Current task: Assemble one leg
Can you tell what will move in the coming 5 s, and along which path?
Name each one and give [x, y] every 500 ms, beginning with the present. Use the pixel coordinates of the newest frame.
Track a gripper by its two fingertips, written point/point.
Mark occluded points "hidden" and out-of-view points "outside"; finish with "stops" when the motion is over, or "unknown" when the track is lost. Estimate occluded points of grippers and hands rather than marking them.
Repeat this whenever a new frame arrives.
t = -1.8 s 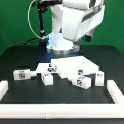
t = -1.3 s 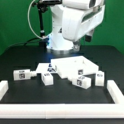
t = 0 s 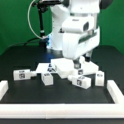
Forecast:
white table leg with tags: [80, 82] [80, 82] [80, 82] [72, 74] [63, 66] [54, 59] [40, 59] [29, 61] [29, 66] stops
gripper: [78, 68]/[87, 62] [78, 84]/[87, 77] [80, 85]/[85, 80] [80, 81]/[83, 78] [56, 59]/[60, 57] [54, 59]/[58, 58] [27, 59]/[33, 57] [27, 63]/[32, 61] [26, 68]/[32, 66] [27, 65]/[38, 61] [46, 57]/[63, 55]

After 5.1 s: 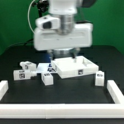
white table leg with tags: [100, 79] [100, 79] [100, 79] [100, 79] [102, 77] [109, 75] [111, 73] stops
gripper: [53, 60]/[71, 58] [74, 66]/[92, 65] [82, 69]/[99, 69] [92, 78]/[110, 78] [96, 79]/[107, 79] [108, 73]/[115, 73] [109, 73]/[116, 73] [87, 56]/[104, 55] [79, 52]/[96, 51] [55, 57]/[71, 54] [49, 63]/[64, 61]

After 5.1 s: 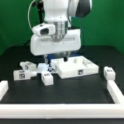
white square tabletop: [74, 67] [74, 67] [72, 67] [77, 62] [81, 63] [81, 63] [81, 73] [83, 84] [85, 88] [86, 91] [88, 93]
gripper: [49, 64]/[64, 61] [47, 70]/[61, 68] [53, 69]/[55, 69] [55, 63]/[57, 63] [57, 62]/[58, 62] [57, 63]/[59, 63] [54, 74]/[56, 74] [55, 78]/[57, 78] [59, 93]/[60, 93] [58, 93]/[59, 93] [60, 96]/[62, 96]

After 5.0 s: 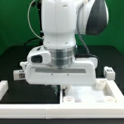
gripper: [60, 96]/[62, 96] [57, 96]/[65, 96] [40, 74]/[61, 72] [40, 74]/[60, 71] [40, 74]/[59, 70] [43, 73]/[60, 69] [41, 76]/[58, 73] [40, 77]/[57, 74] [38, 78]/[55, 75] [38, 79]/[55, 76] [43, 78]/[51, 77]

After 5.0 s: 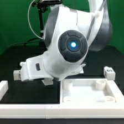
white table leg with tags: [47, 78] [60, 61] [73, 64] [97, 65] [105, 69] [108, 72] [112, 80] [113, 84] [114, 83] [109, 84] [111, 87]
gripper: [43, 78]/[51, 77] [56, 59]/[64, 58] [63, 62]/[71, 62] [93, 58]/[102, 58] [98, 62]/[109, 62] [102, 62]/[113, 61] [106, 70]/[116, 70] [107, 75]/[118, 74] [109, 74]/[119, 74] [103, 75]/[113, 75] [105, 78]/[115, 78]

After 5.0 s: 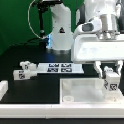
gripper: [105, 78]/[115, 78] [104, 78]/[115, 78] [98, 81]/[122, 80] [101, 80]/outside [106, 79]/[121, 79] [106, 79]/[118, 80] [105, 79]/[113, 81] [105, 78]/[115, 82] [101, 79]/outside [101, 81]/outside [107, 81]/[118, 82]

